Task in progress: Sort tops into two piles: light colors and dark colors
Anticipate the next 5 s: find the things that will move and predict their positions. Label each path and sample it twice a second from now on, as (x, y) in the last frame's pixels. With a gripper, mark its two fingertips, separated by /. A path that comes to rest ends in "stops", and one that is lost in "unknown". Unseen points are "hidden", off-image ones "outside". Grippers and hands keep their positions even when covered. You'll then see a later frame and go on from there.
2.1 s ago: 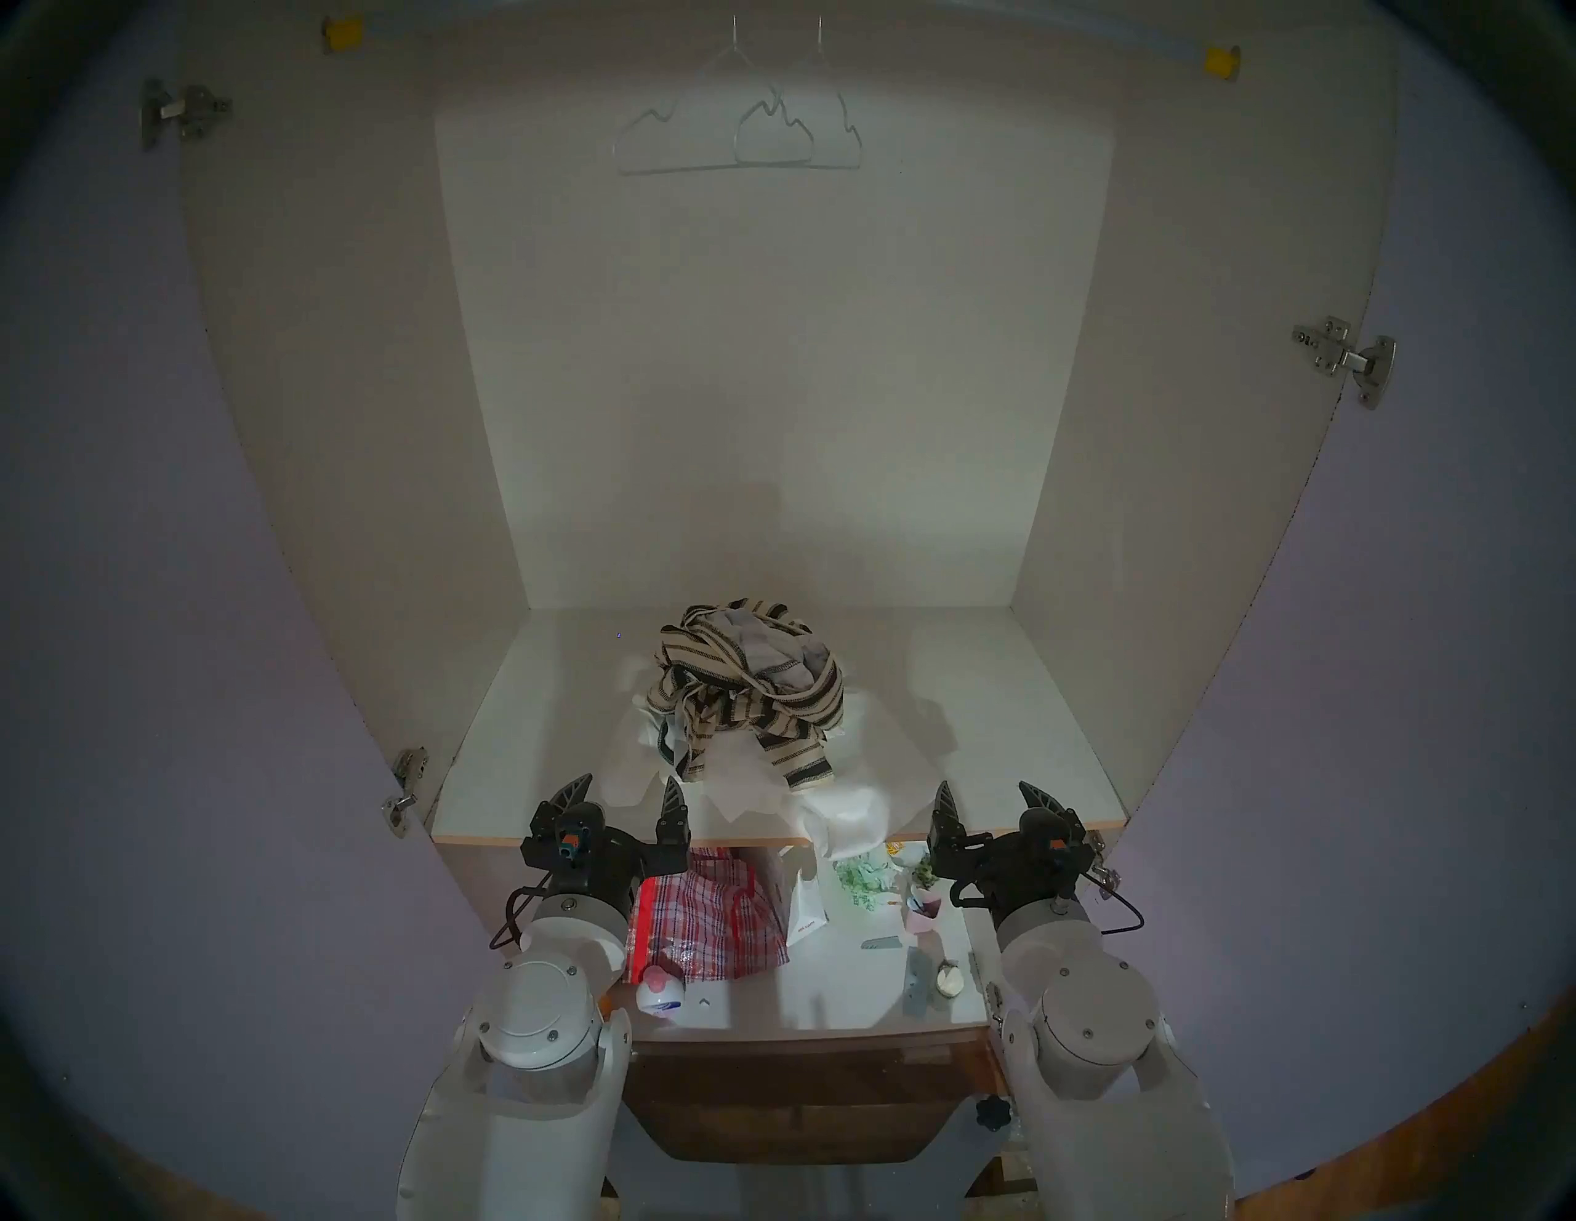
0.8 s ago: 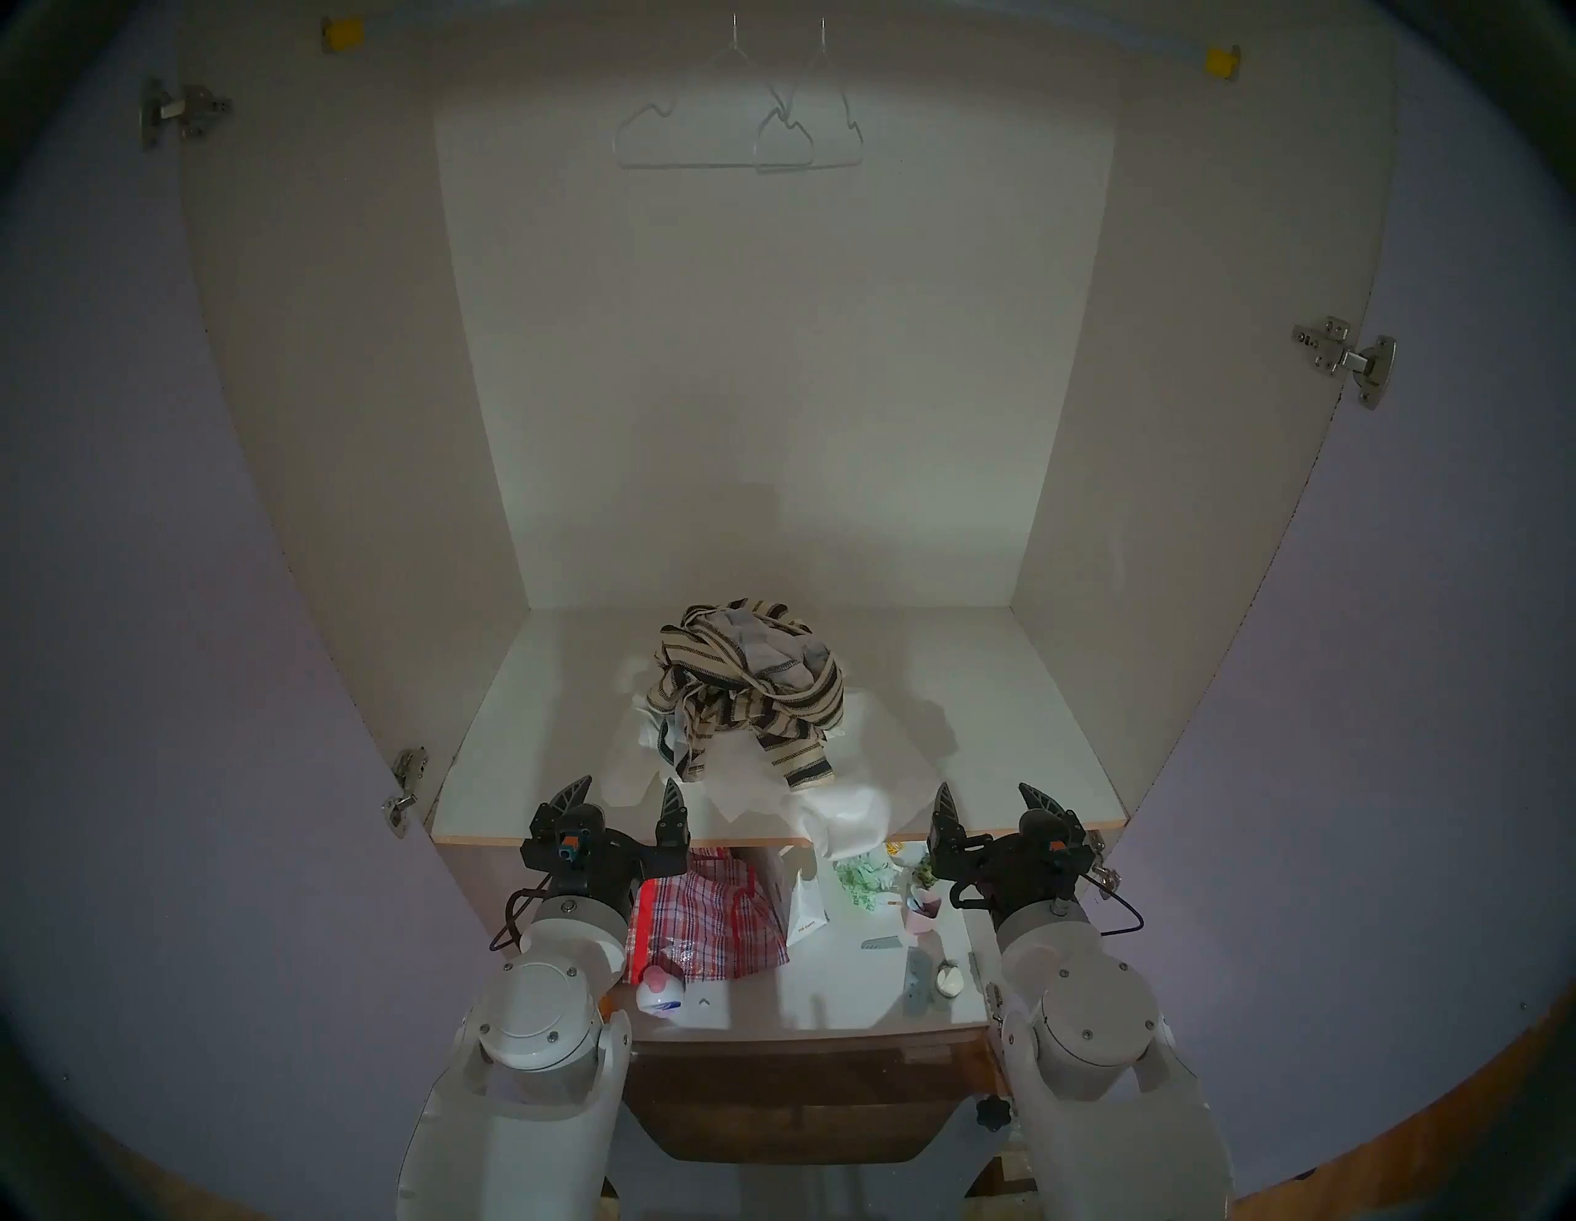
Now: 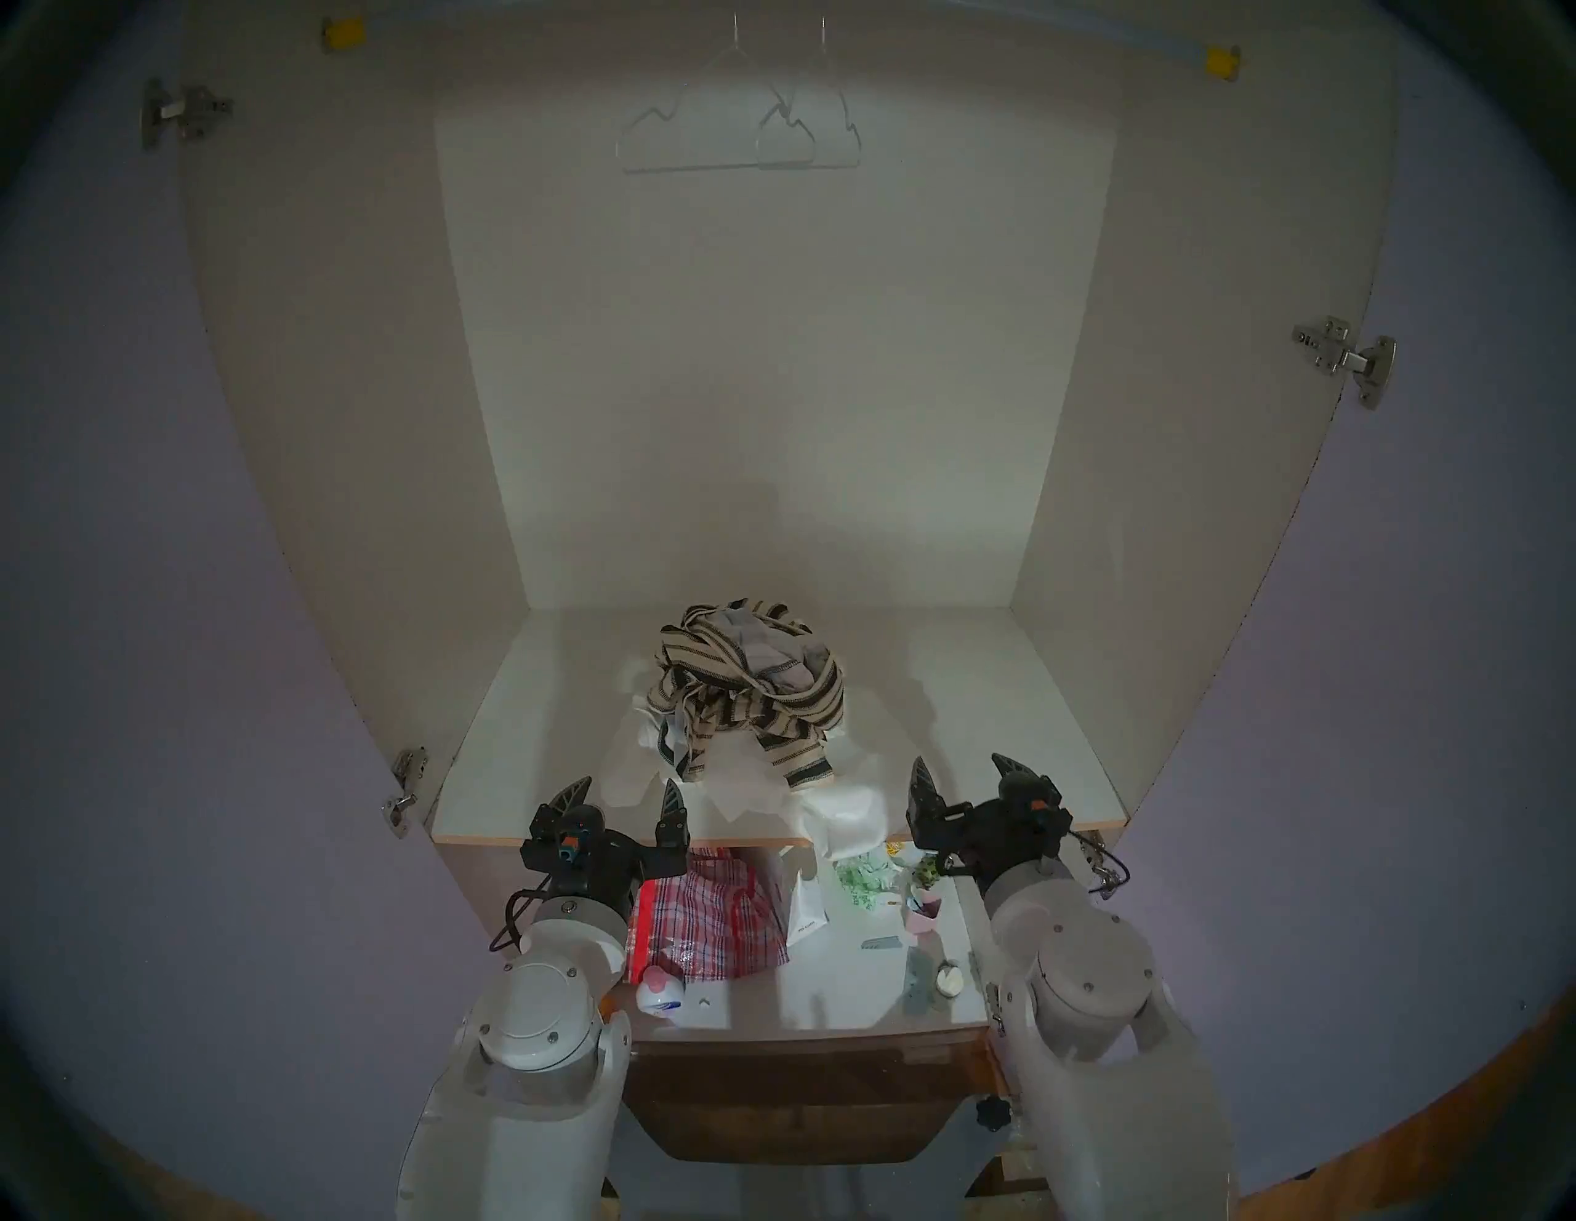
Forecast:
black and beige striped top: (746, 682) (746, 682) (746, 682) (745, 680) (772, 661) (818, 631) (871, 620) (926, 613) (1015, 616) (1035, 653) (1012, 681)
robot's right gripper: (988, 760)/(917, 762) (895, 711)/(832, 709) (830, 676)/(767, 677) (807, 665)/(749, 668) (793, 602)/(790, 602) (889, 449)/(887, 448) (1003, 401)/(1001, 400) (1061, 423)/(1059, 422) (1161, 423)/(1159, 422) (1153, 411)/(1151, 410) (1091, 619)/(1089, 617)

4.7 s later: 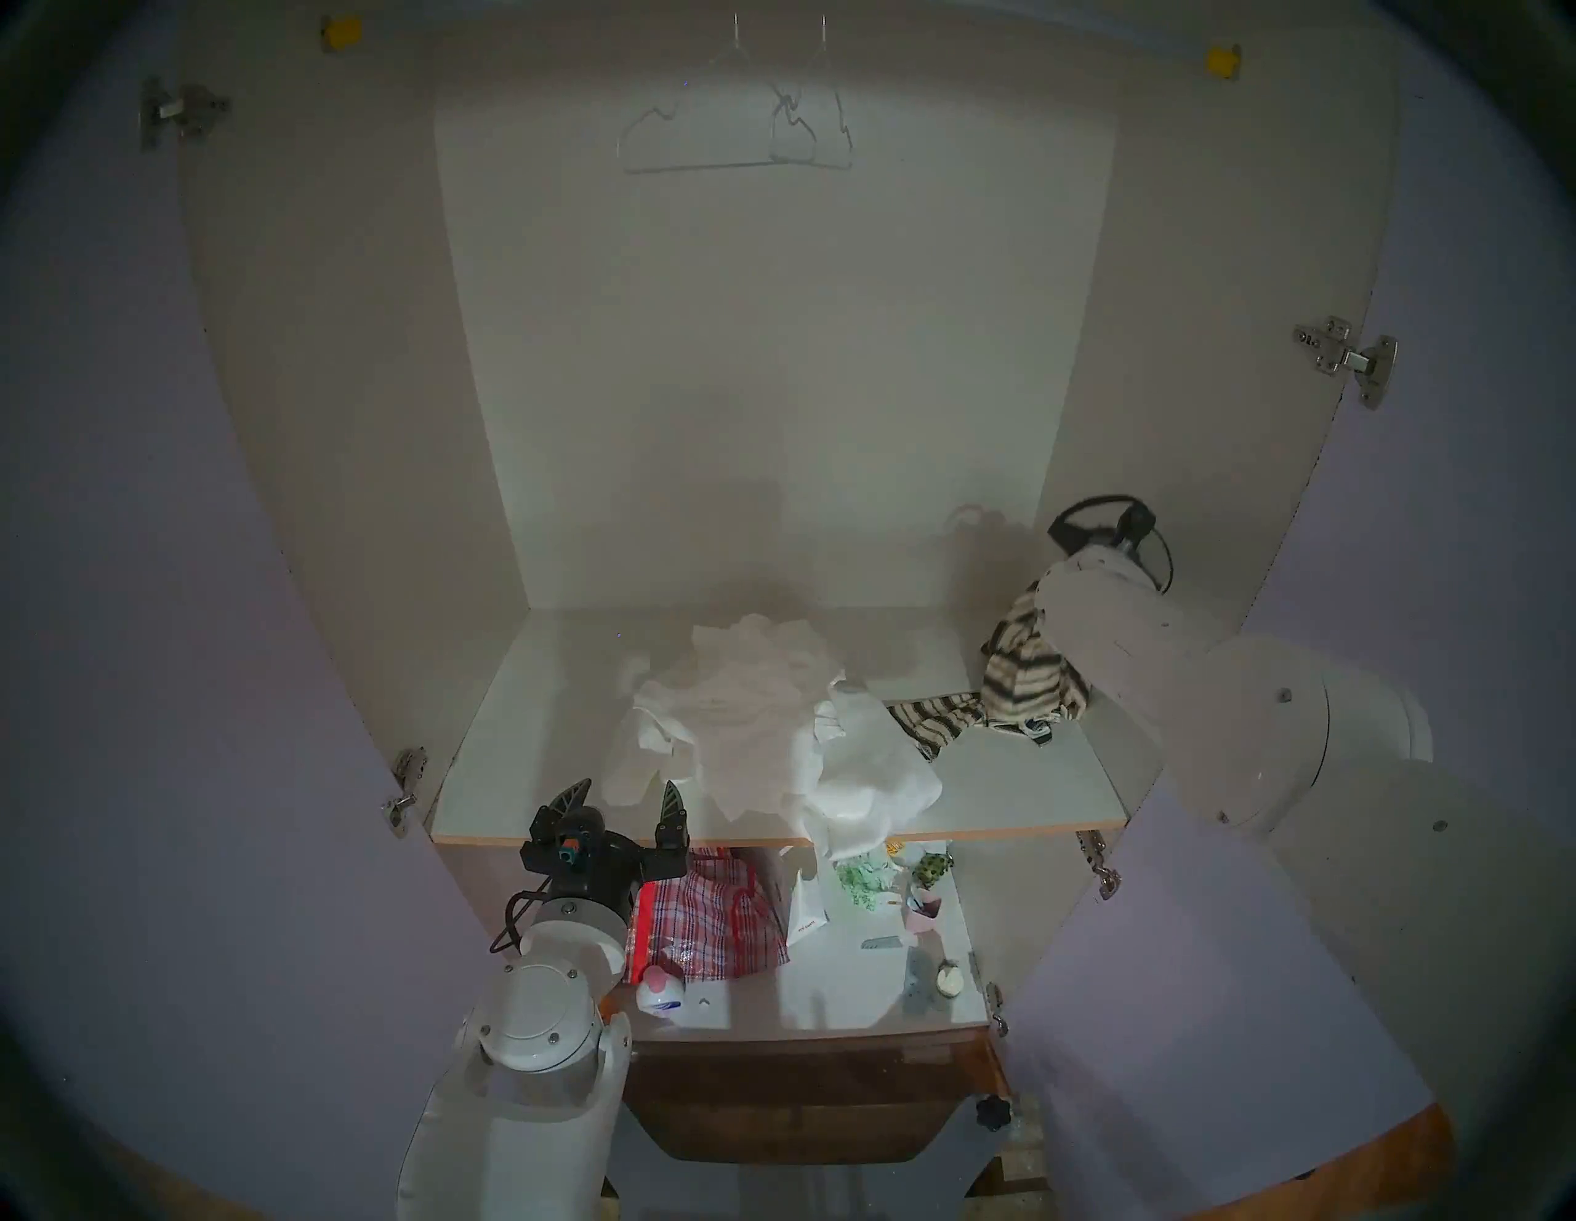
black and beige striped top: (1020, 674) (1007, 685) (1002, 703) stops
small white top: (734, 706) (734, 706) (734, 706) (734, 706) (734, 705) (737, 697) (744, 682) (730, 652) (726, 676) (726, 693) (724, 699)
large white top: (815, 761) (815, 761) (815, 761) (815, 761) (818, 761) (820, 757) (817, 748) (793, 730) (796, 762) (796, 773) (795, 775)
robot's left gripper: (588, 779)/(663, 781) (588, 779)/(663, 781) (588, 779)/(663, 781) (630, 747)/(694, 776) (706, 711)/(756, 756) (734, 736)/(768, 787) (757, 736)/(764, 760) (730, 593)/(734, 598) (759, 619)/(763, 626) (757, 723)/(761, 739) (755, 686)/(758, 755)
robot's right gripper: (1114, 536)/(1112, 535) (1067, 646)/(1065, 644) (1111, 662)/(1060, 631) (1108, 643)/(1057, 612) stops

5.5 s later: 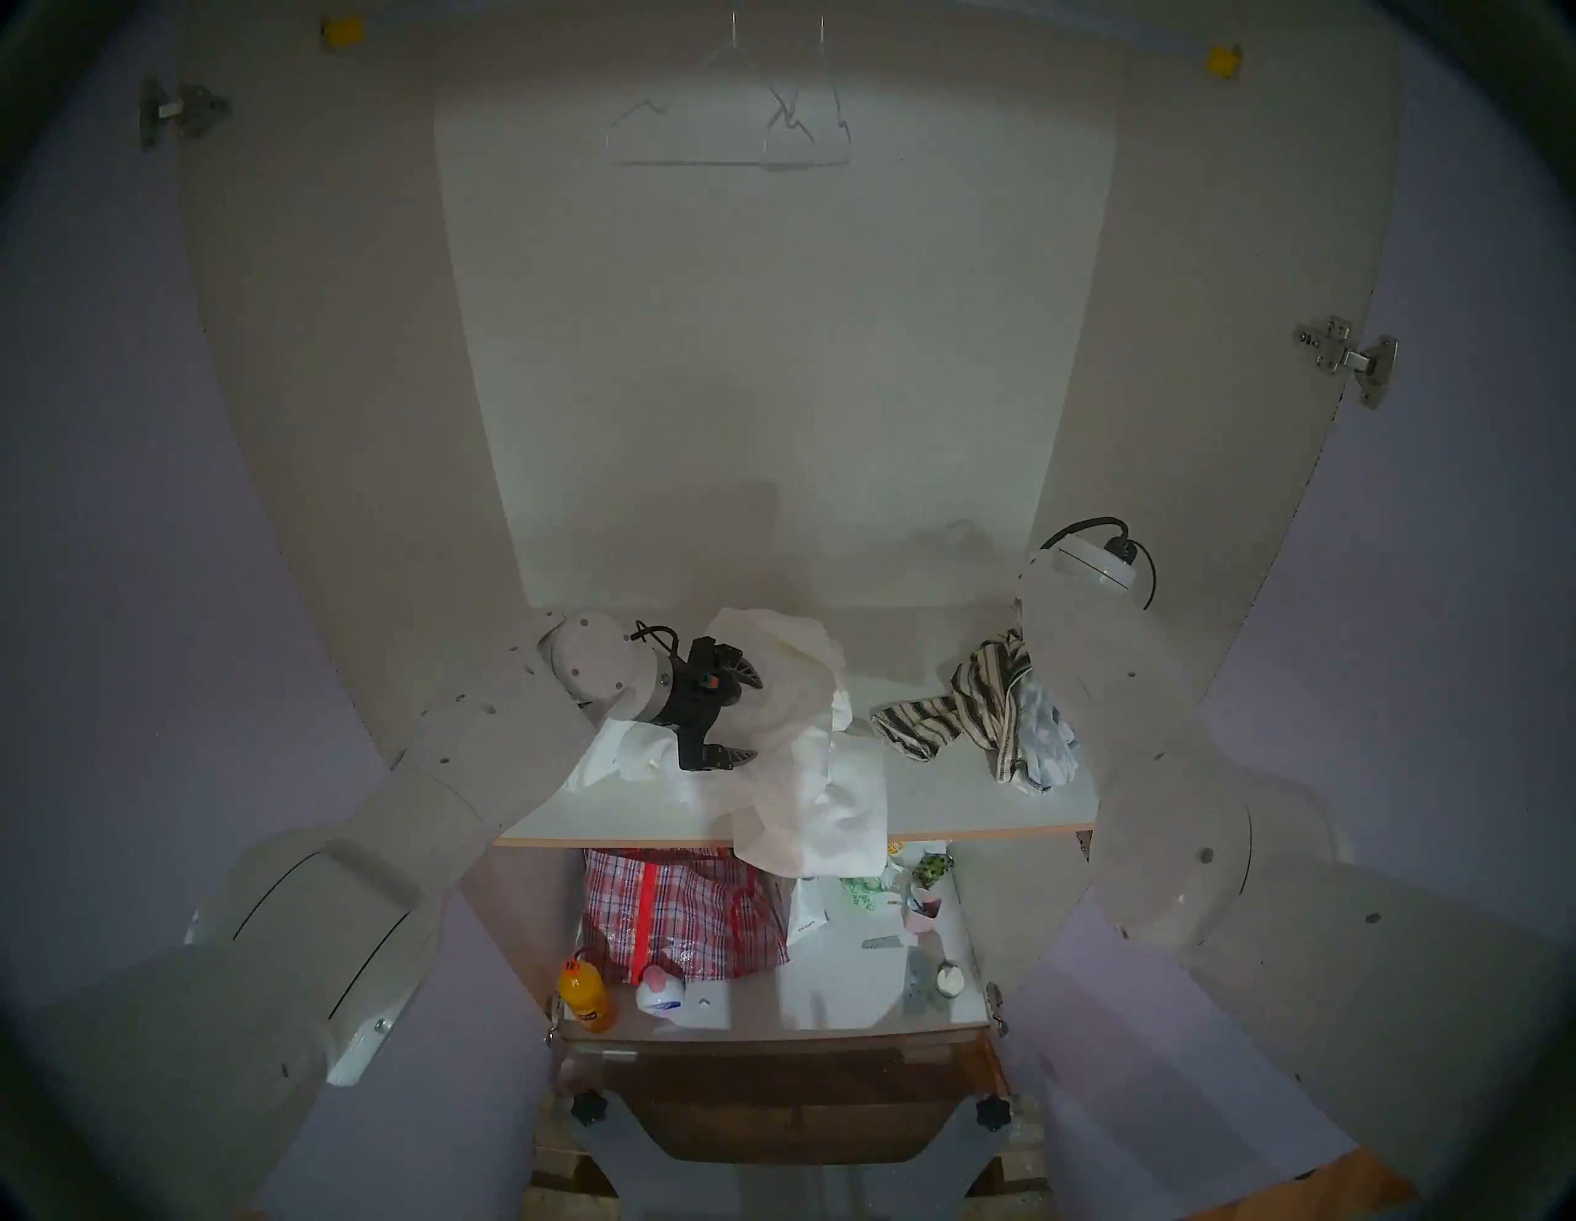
small white top: (719, 699) (712, 685) (705, 671) (699, 656) (688, 601) (672, 498) (672, 441) (683, 436) (694, 431) (674, 424) (655, 418)
large white top: (795, 775) (793, 771) (790, 767) (788, 762) (786, 744) (769, 706) (747, 679) stops
white wire hanger: (714, 121) (716, 122) (718, 122) (718, 122) (715, 122) (716, 122) (734, 121) (783, 121) (832, 121) (844, 123) (855, 124)
white wire hanger: (810, 123) (809, 122) (808, 121) (809, 121) (810, 121) (807, 121) (819, 120) (840, 118) (862, 116) stops
robot's left gripper: (760, 689)/(755, 752) (770, 674)/(770, 678) (775, 583)/(776, 588) (724, 543)/(726, 548) (685, 452)/(688, 457) (660, 310)/(664, 315) (658, 181)/(662, 186) (687, 109)/(691, 114) (689, 178)/(693, 183) (660, 130)/(664, 135) (637, 138)/(641, 144)
robot's right gripper: (1121, 627)/(1071, 594) (1116, 638)/(1064, 606) (1112, 640)/(1060, 608) (1108, 640)/(1056, 608) (1088, 641)/(1034, 614) (1091, 645)/(1036, 620) (1096, 648)/(1041, 623) (1092, 646)/(1037, 621) (1090, 647)/(1035, 623) (1079, 646)/(1023, 623) (1041, 631)/(985, 610)

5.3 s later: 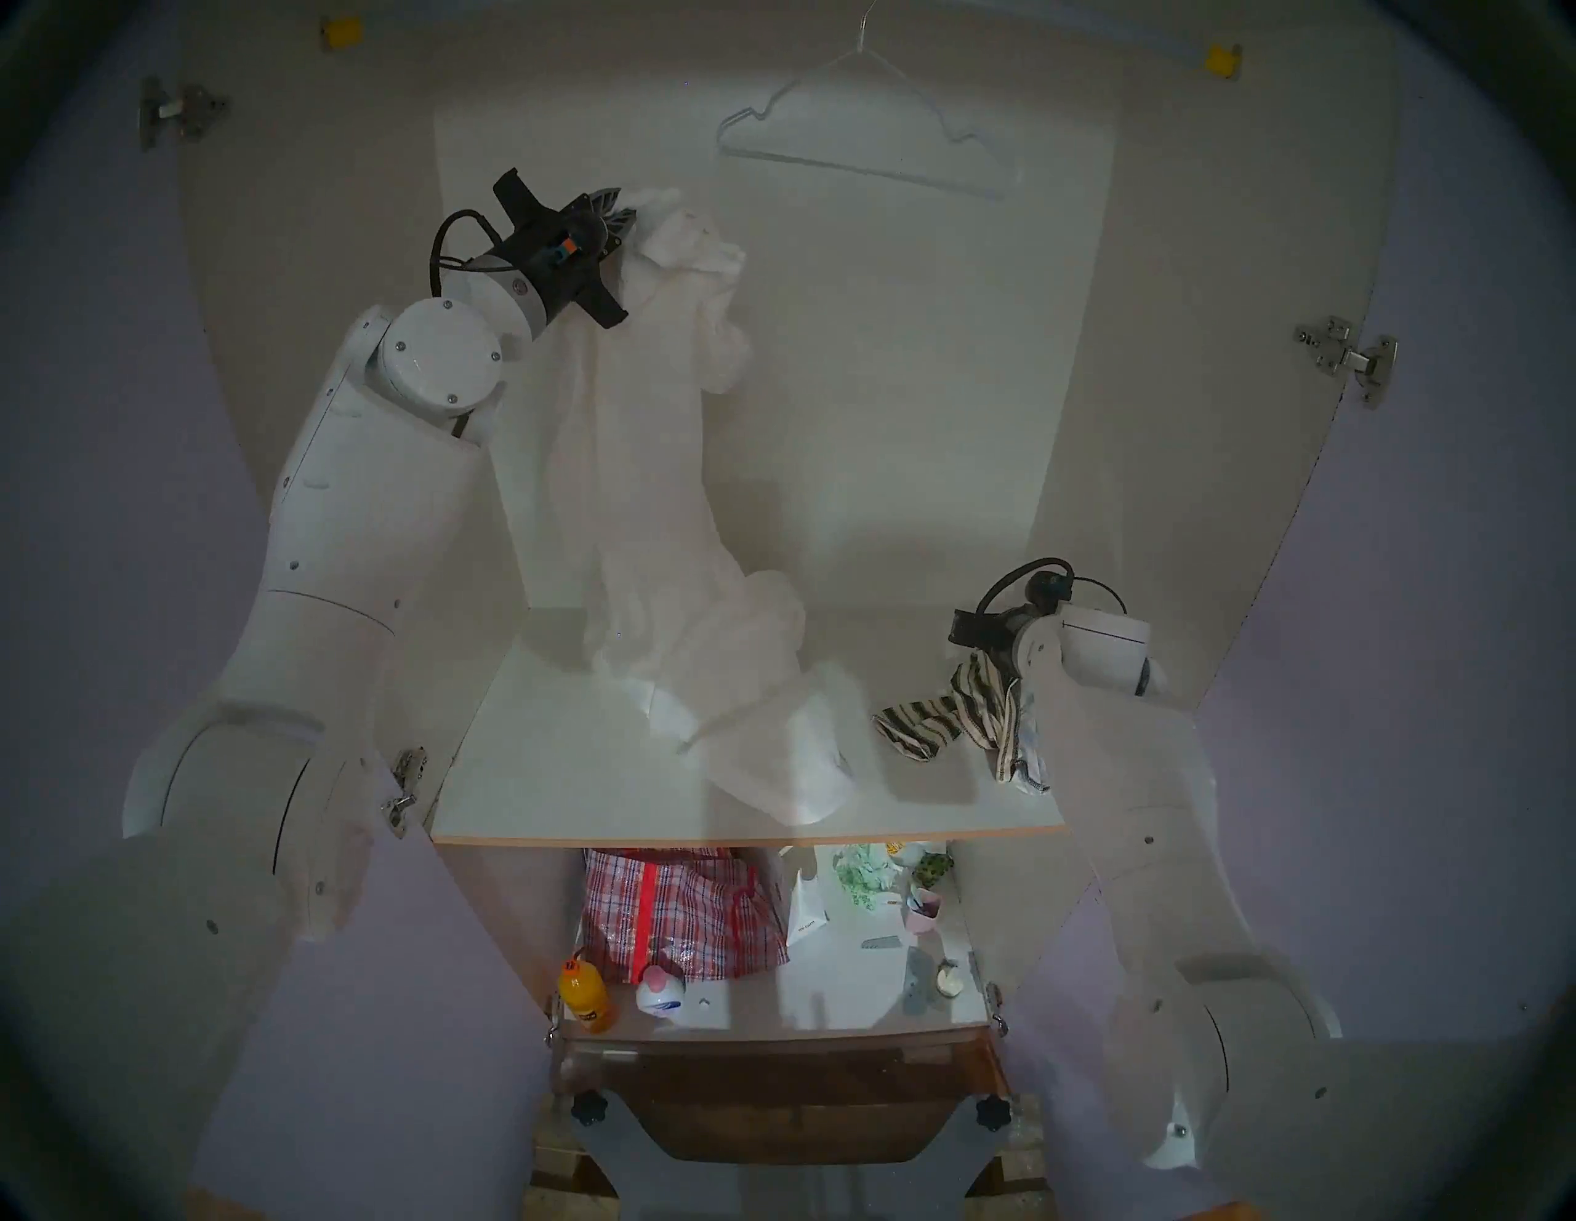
small white top: (643, 414) (645, 431) (665, 418) (677, 418) (694, 418) (704, 409) (729, 394) (659, 441) (588, 487) (545, 603) (537, 677)
large white top: (736, 687) (736, 687) (736, 687) (736, 687) (736, 687) (741, 682) (749, 672) (787, 666) (825, 660) (852, 672) (850, 682)
white wire hanger: (862, 126) (891, 126) (867, 126) (859, 123) (845, 123) (823, 121) (840, 121) (837, 121) (835, 121) (849, 123) (859, 121)
white wire hanger: (869, 128) (899, 128) (872, 128) (867, 126) (850, 123) (830, 123) (847, 123) (843, 123) (840, 123) (854, 123) (862, 123)
robot's left gripper: (626, 184)/(630, 190) (626, 207)/(630, 213) (647, 192)/(652, 198) (661, 197)/(667, 202) (686, 197)/(692, 203) (711, 188)/(717, 193) (668, 209)/(674, 215) (600, 256)/(606, 261) (549, 354)/(554, 358) (543, 472)/(546, 477) (550, 584)/(548, 623)
robot's right gripper: (1015, 641)/(959, 627) (964, 611)/(909, 600) (876, 557)/(819, 558) (806, 544)/(747, 557) (781, 531)/(723, 543) (759, 520)/(699, 529) (808, 502)/(805, 502) (885, 537)/(882, 537) (937, 527)/(935, 527) (974, 541)/(971, 541) (965, 556)/(963, 556)

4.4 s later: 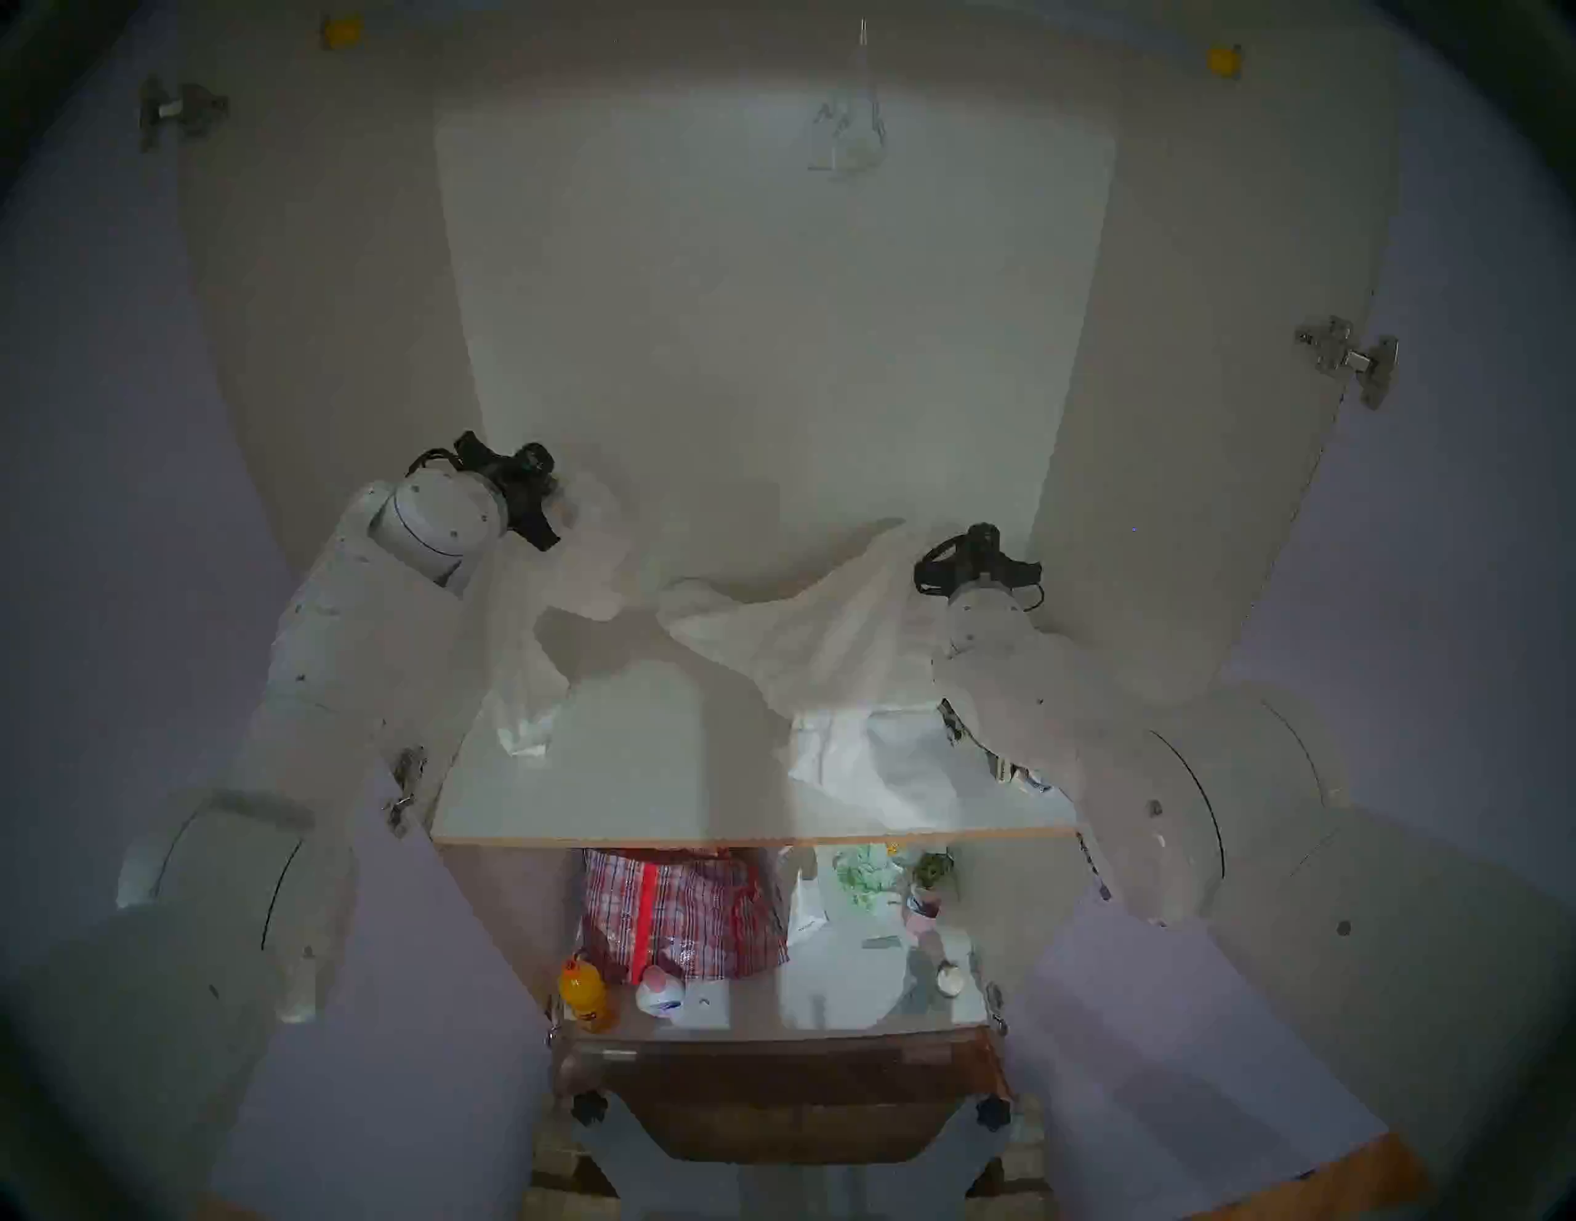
small white top: (547, 588) (538, 662) (544, 712) (559, 716) stops
large white top: (852, 670) (850, 680) (843, 680) (834, 672) (836, 663) (833, 659) (827, 658) (819, 661) (814, 666) (823, 687) (825, 692)
white wire hanger: (847, 123) (857, 121) (868, 123) stops
white wire hanger: (852, 123) (860, 123) (871, 126) stops
robot's left gripper: (544, 467)/(547, 471) (550, 566)/(550, 576) (571, 560)/(582, 616) (604, 566)/(616, 624) (624, 617)/(660, 663) (648, 598)/(690, 637) (673, 609)/(711, 652) (675, 629)/(709, 673) (669, 642)/(708, 679) (635, 623)/(676, 656) (609, 663)/(651, 699)
robot's right gripper: (973, 534)/(970, 534) (967, 558)/(964, 558) (951, 548)/(949, 548) (924, 531)/(922, 530) (947, 489)/(945, 488) (909, 482)/(907, 480) (838, 493)/(836, 491) (838, 497)/(836, 495) (820, 507)/(818, 506) (816, 565)/(808, 560) (874, 607)/(819, 578)

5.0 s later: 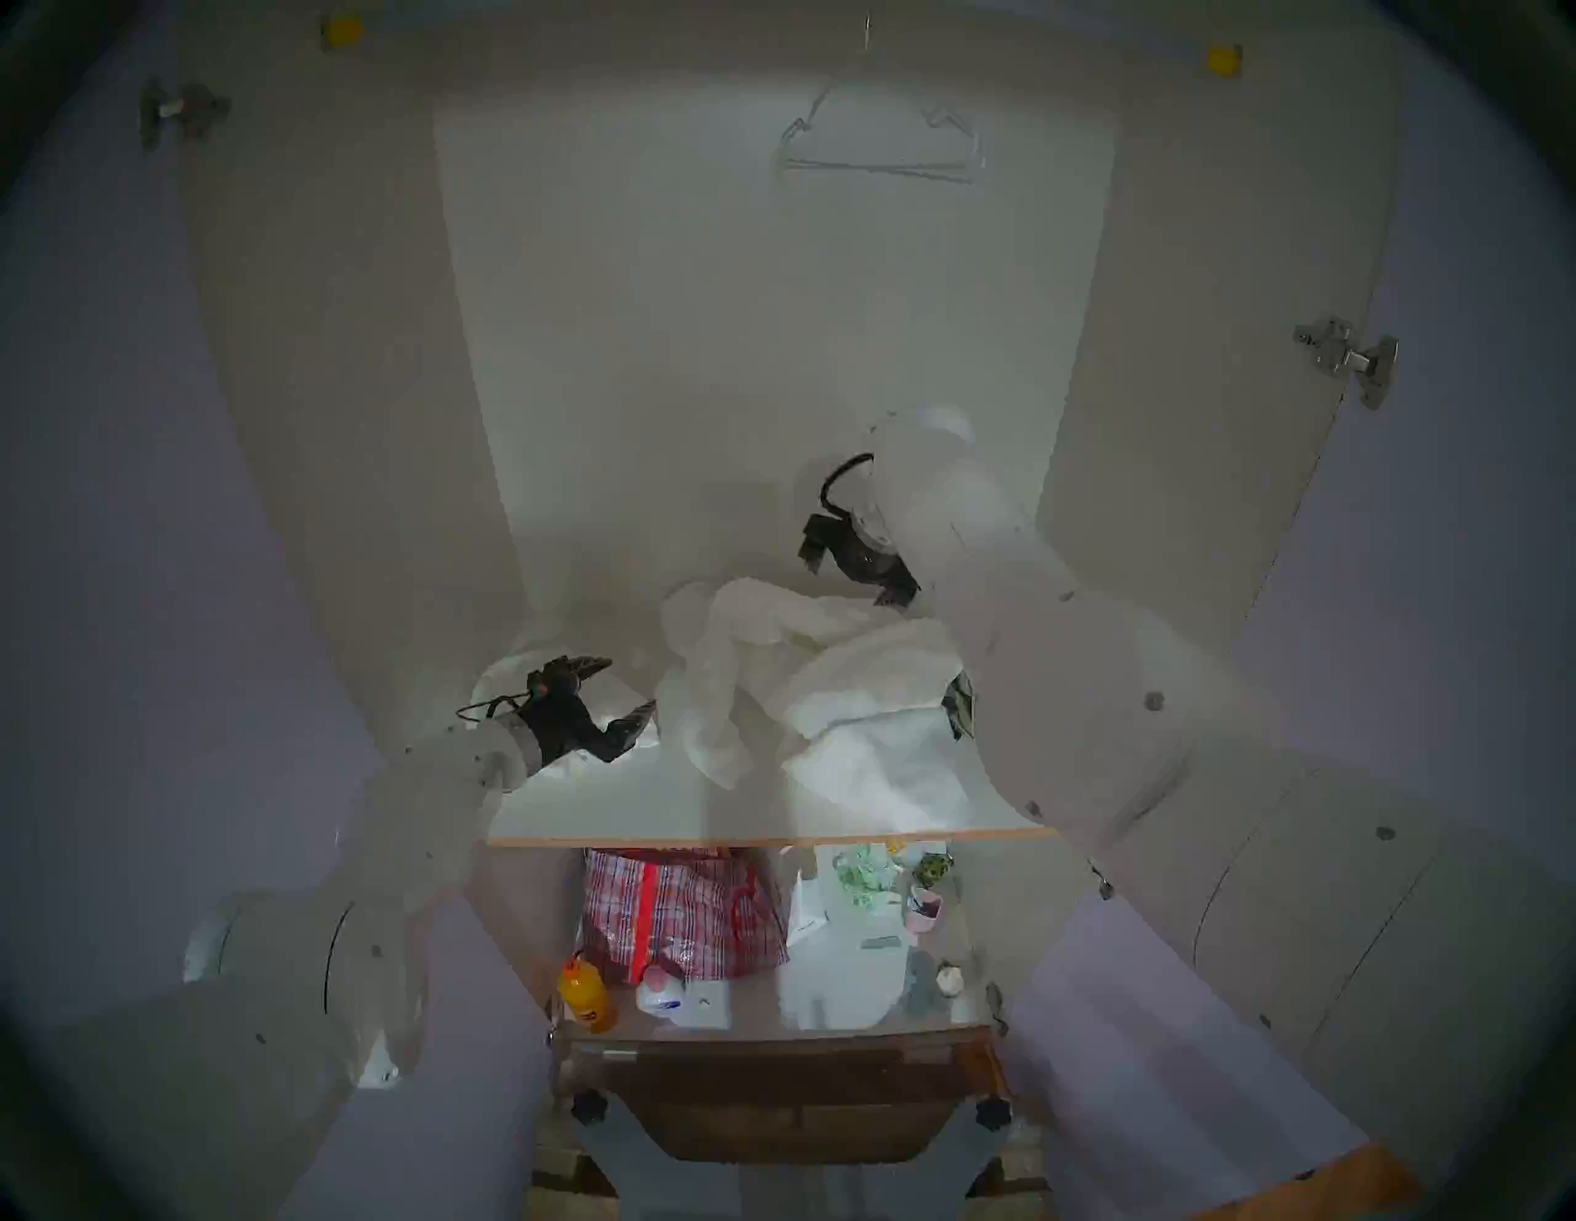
large white top: (825, 692) (825, 692) (825, 692) (817, 670) (807, 643) (798, 615) (789, 608) (780, 601) (771, 593) (778, 588) (785, 583)
robot's left gripper: (609, 663)/(651, 699) (570, 598)/(624, 635) (572, 641)/(626, 681) (570, 636)/(623, 676) (569, 636)/(622, 676) (569, 636)/(622, 676) (585, 639)/(639, 677) (629, 629)/(685, 658) (693, 621)/(741, 655) (702, 584)/(747, 619) (704, 572)/(750, 606)
robot's right gripper: (874, 607)/(819, 578) (933, 732)/(878, 708) (909, 737)/(859, 711) (910, 752)/(858, 733) (880, 661)/(878, 660) (850, 510)/(848, 509) (792, 498)/(790, 496) (759, 472)/(757, 470) (756, 462)/(755, 460) (764, 455)/(763, 453) (762, 446)/(760, 444)

